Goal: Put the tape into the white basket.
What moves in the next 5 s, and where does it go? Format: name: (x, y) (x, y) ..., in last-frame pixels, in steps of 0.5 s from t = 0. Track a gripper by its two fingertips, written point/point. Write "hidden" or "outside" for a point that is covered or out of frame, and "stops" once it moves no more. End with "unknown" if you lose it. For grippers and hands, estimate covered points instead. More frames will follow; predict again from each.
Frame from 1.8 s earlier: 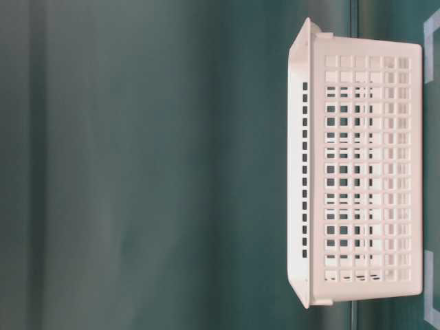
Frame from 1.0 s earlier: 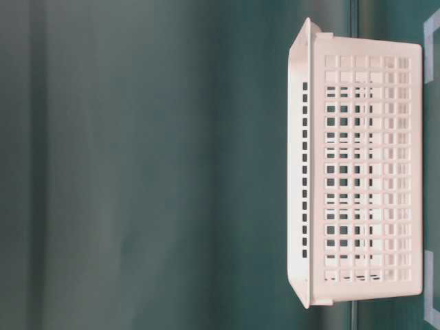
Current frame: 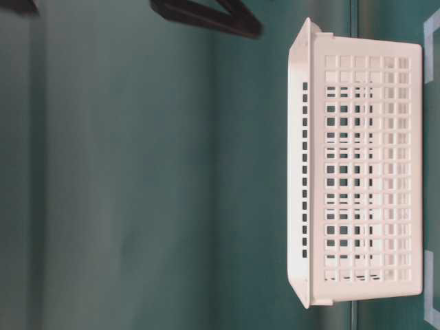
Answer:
robot's right gripper: outside/(257, 29) (324, 88)/(303, 107) (366, 98)/(342, 110) outside/(406, 130) outside outside outside outside outside outside outside

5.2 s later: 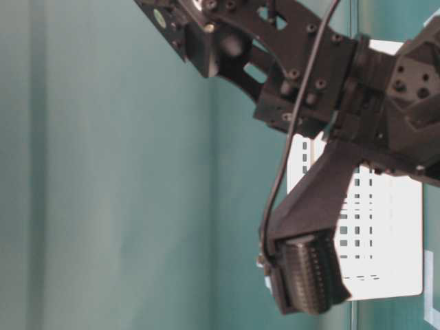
teal tape roll: hidden (436, 143) (406, 124) (327, 129) (267, 127) (252, 123) (260, 130) (268, 130) (272, 128) (375, 125) (395, 124)
robot's right gripper: outside outside (399, 122)/(366, 124) (345, 138)/(319, 135) (272, 136)/(258, 126) (255, 136)/(245, 120) (261, 142)/(252, 125) (269, 144)/(259, 126) (273, 142)/(263, 124) (278, 147)/(263, 122) (252, 150)/(241, 124)

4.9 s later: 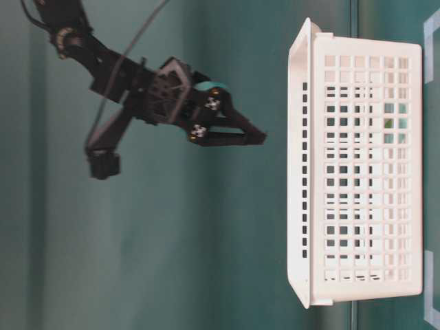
robot's right gripper: (261, 148)/(249, 123) (187, 155)/(185, 133) (175, 167)/(175, 161) (174, 157)/(174, 155) (149, 56)/(157, 71) outside outside outside outside outside outside

